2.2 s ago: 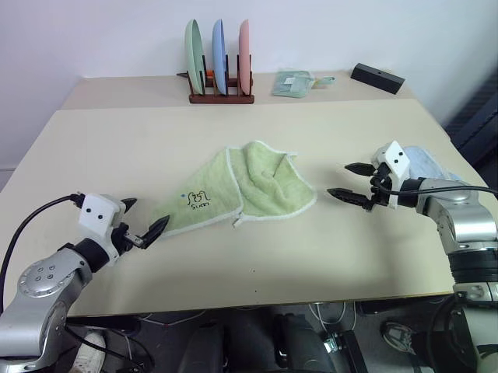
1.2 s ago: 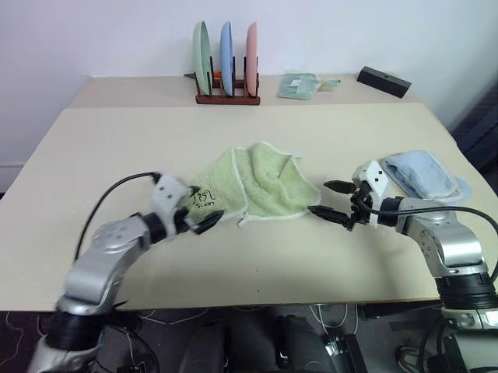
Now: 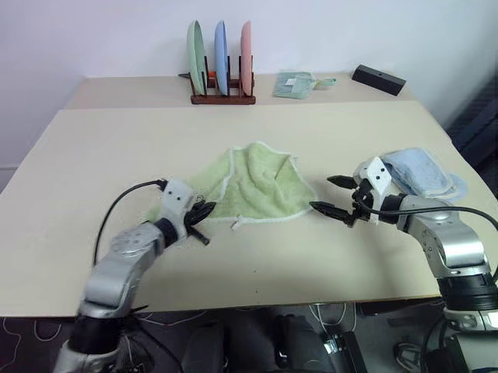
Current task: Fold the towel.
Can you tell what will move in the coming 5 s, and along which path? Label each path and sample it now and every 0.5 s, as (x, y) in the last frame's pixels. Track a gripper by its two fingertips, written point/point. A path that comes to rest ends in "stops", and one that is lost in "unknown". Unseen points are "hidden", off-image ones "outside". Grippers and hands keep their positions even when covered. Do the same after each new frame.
green towel: (241, 190) (238, 194) (233, 202) (232, 204) (238, 199) (236, 209) (240, 210) (245, 208) (249, 207) (254, 210) (258, 213)
left gripper: (216, 203)/(205, 200) (197, 236)/(187, 233) (190, 263)/(180, 258) (188, 264)/(179, 260) (188, 258)/(178, 255) (178, 236)/(167, 232) (179, 232)/(168, 228) (185, 233)/(174, 229) (190, 233)/(179, 229) stops
right gripper: (309, 203)/(327, 179) (290, 162)/(313, 152) (277, 141)/(299, 136) (268, 155)/(285, 154) (285, 145)/(293, 143) (299, 196)/(303, 191) (306, 196)/(311, 191) (311, 180)/(319, 176) (306, 168)/(318, 163) (315, 180)/(324, 174) (327, 194)/(336, 186)

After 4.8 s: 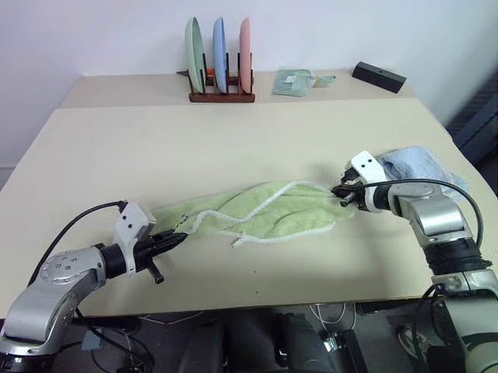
green towel: (258, 213) (258, 213) (258, 213) (258, 213) (256, 207) (249, 192) (243, 178) (242, 179) (240, 182) (238, 184) (237, 204)
left gripper: (188, 234)/(177, 230) (189, 232)/(178, 228) (190, 232)/(179, 228) (189, 234)/(178, 230) (184, 224)/(173, 220) (175, 201)/(163, 198) (165, 177)/(153, 175) (170, 194)/(157, 190) (172, 206)/(160, 200) (174, 218)/(164, 211) (173, 247)/(162, 241)
right gripper: (331, 190)/(336, 187) (321, 200)/(335, 185) (334, 198)/(355, 189) (338, 191)/(350, 186) (334, 182)/(342, 178) (328, 171)/(335, 167) (322, 161)/(327, 156) (317, 177)/(320, 171) (317, 186)/(320, 180) (317, 196)/(320, 190) (331, 214)/(333, 207)

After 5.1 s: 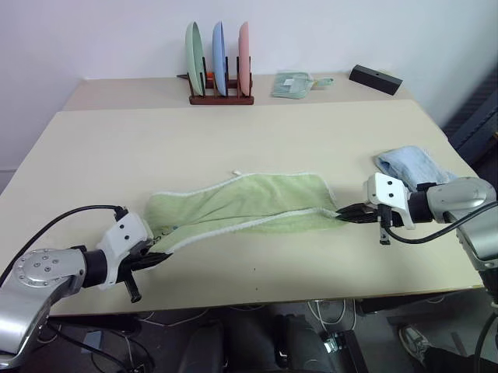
green towel: (237, 208) (244, 154) (237, 141) (237, 213) (237, 205) (237, 199) (235, 200) (232, 201) (230, 201) stops
left gripper: (173, 253)/(161, 248) (162, 149)/(153, 146) (154, 178)/(144, 174) (158, 253)/(148, 248) (157, 227)/(147, 224) (156, 207)/(147, 205) (143, 208)/(128, 206) (129, 210)/(108, 208) (131, 209)/(104, 202) (136, 181)/(103, 173) (144, 206)/(121, 191)
right gripper: (335, 218)/(336, 211) (335, 113)/(338, 108) (332, 133)/(335, 129) (332, 224)/(333, 219) (320, 189)/(322, 184) (310, 162)/(313, 157) (312, 165)/(319, 149) (314, 167)/(325, 141) (316, 171)/(331, 138) (314, 178)/(328, 145) (314, 193)/(321, 163)

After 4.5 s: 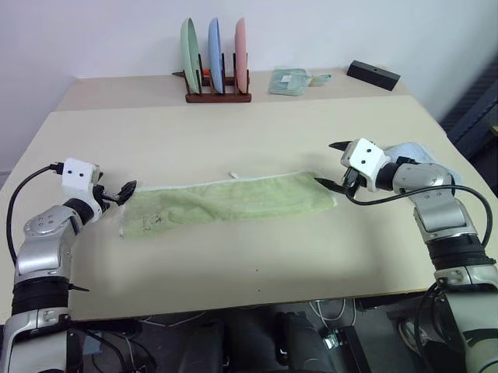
green towel: (227, 201) (227, 201) (227, 201) (235, 208) (244, 218) (244, 218) (246, 218) (264, 214) (281, 211) (292, 209) (284, 214)
folded blue towel: (419, 175) (419, 175) (419, 175) (419, 175) (419, 175) (419, 175) (419, 175) (454, 175) (489, 176) hidden hidden
left gripper: (136, 181)/(103, 173) (144, 206)/(121, 191) (151, 231)/(138, 209) (154, 239)/(148, 225) (167, 248)/(159, 232) (197, 227)/(188, 208) (235, 248)/(227, 228) (232, 243)/(223, 225) (229, 239)/(219, 221) (227, 233)/(217, 216) (227, 232)/(217, 215)
right gripper: (314, 178)/(328, 145) (314, 193)/(321, 163) (314, 208)/(314, 181) (328, 211)/(328, 193) (339, 219)/(344, 202) (334, 216)/(351, 213) (335, 221)/(342, 220) (355, 206)/(363, 205) (376, 192)/(383, 190) (351, 197)/(357, 192) (311, 220)/(318, 207)

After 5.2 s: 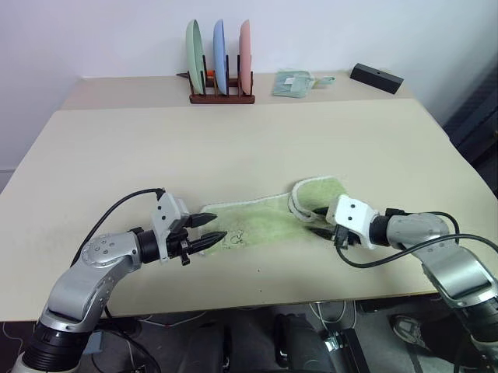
green towel: (283, 215) (283, 215) (283, 215) (283, 218) (282, 221) (281, 218) (279, 217) (275, 216) (271, 215) (258, 212) (267, 211)
left gripper: (227, 232)/(217, 215) (224, 246)/(212, 232) (227, 245)/(206, 240) (230, 253)/(212, 254) (225, 274)/(214, 276) (222, 258)/(213, 259) (217, 236)/(210, 237) (209, 232)/(202, 233) (202, 228)/(195, 229) (211, 214)/(205, 214) (269, 221)/(264, 218)
right gripper: (305, 227)/(312, 211) (314, 191)/(318, 186) (306, 175)/(317, 159) (300, 167)/(315, 144) (298, 174)/(312, 151) (296, 182)/(310, 160) (294, 185)/(308, 164) (292, 185)/(306, 163) (289, 184)/(304, 162) (297, 192)/(311, 170) (312, 206)/(325, 185)

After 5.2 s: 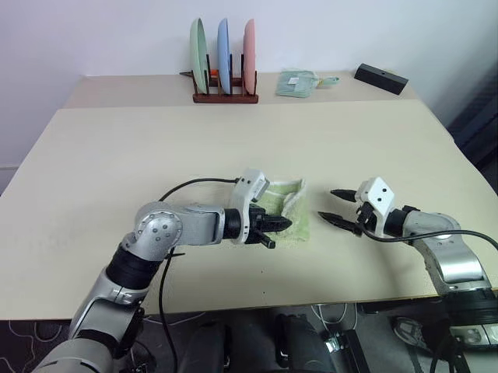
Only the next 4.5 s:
green towel: (271, 211) (277, 210) (275, 212) (276, 216) (280, 215) (283, 213) (234, 204) (95, 181) (86, 205) (88, 204)
left gripper: (293, 223)/(287, 219) (293, 204)/(287, 201) (246, 172)/(238, 169) (256, 228)/(250, 224) (263, 221)/(257, 217) (270, 213)/(264, 211) (222, 208)/(216, 206) (91, 189)/(86, 190) (91, 208)/(86, 210) (123, 231)/(117, 234)
right gripper: (317, 212)/(330, 191) (325, 200)/(336, 182) (323, 180)/(327, 176) (288, 221)/(292, 215) (294, 224)/(303, 209) (301, 227)/(314, 202) (306, 216)/(323, 189) (304, 194)/(327, 169) (290, 197)/(310, 169) (291, 201)/(310, 173)

